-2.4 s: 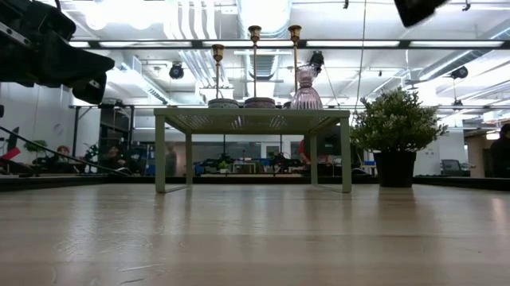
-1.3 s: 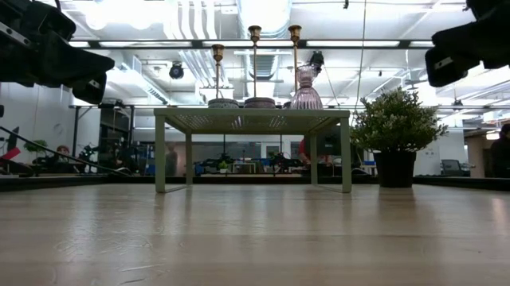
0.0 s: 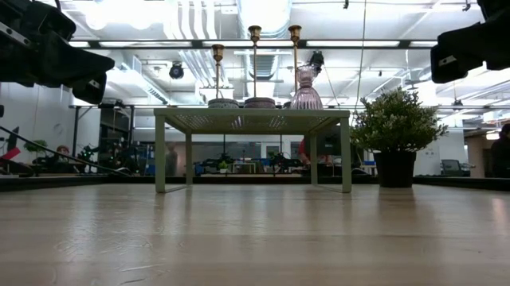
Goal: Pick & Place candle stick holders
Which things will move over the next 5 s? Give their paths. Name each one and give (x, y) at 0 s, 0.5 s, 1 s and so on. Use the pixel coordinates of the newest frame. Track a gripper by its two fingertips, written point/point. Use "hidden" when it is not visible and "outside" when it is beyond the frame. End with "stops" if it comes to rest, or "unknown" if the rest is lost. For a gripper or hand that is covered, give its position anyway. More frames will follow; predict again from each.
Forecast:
robot's left gripper: (112, 73)/(111, 73) (120, 26)/(119, 24) outside outside (52, 24)/outside outside outside outside outside (32, 73)/(25, 70) (141, 56)/(138, 55)

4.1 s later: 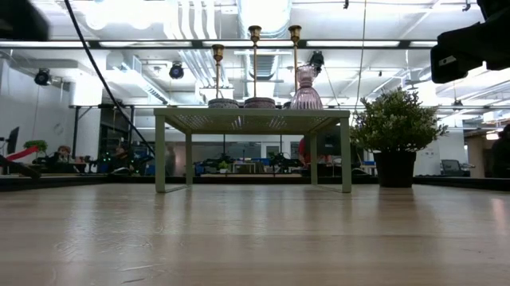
pink ribbed glass candle holder: hidden hidden hidden (220, 64) (242, 69) (260, 81) (265, 87) stops
robot's left gripper: outside (58, 73)/(52, 70) (158, 53)/(155, 51) (210, 36)/(208, 36) (232, 49)/(231, 49) (253, 60)/(252, 61) (258, 72)/(257, 73) stops

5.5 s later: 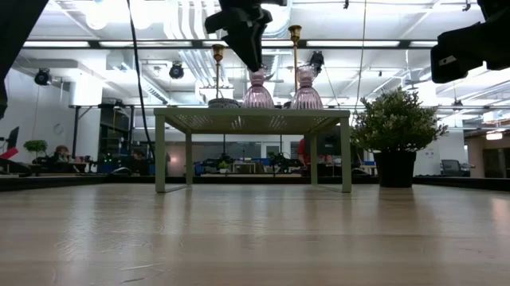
robot's left gripper: (258, 69)/(255, 71) (261, 61)/(257, 64) (202, 43)/(199, 41) outside outside outside outside outside outside outside outside

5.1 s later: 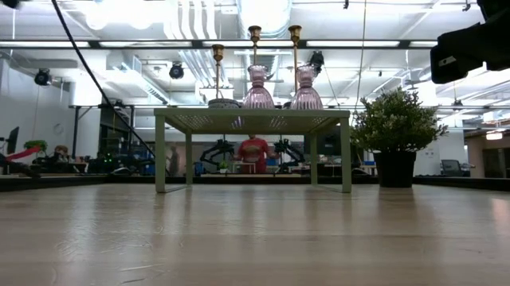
pink ribbed glass candle holder: hidden (6, 130) (90, 72) (173, 26) (226, 15) (257, 13) (229, 60) (213, 87) stops
robot's left gripper: outside outside (100, 33)/(97, 29) outside outside outside (220, 34)/(219, 32) (211, 68)/(210, 68) (212, 74)/(212, 74) (213, 74)/(211, 75) (209, 53)/(208, 53)

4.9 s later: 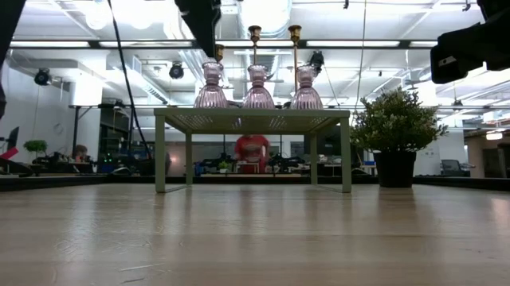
robot's left gripper: (213, 59)/(211, 60) (192, 26)/(191, 25) (173, 1)/(172, 1) (142, 26)/(141, 25) (117, 46)/(116, 45) (114, 85)/(113, 84) (118, 87)/(117, 87) stops

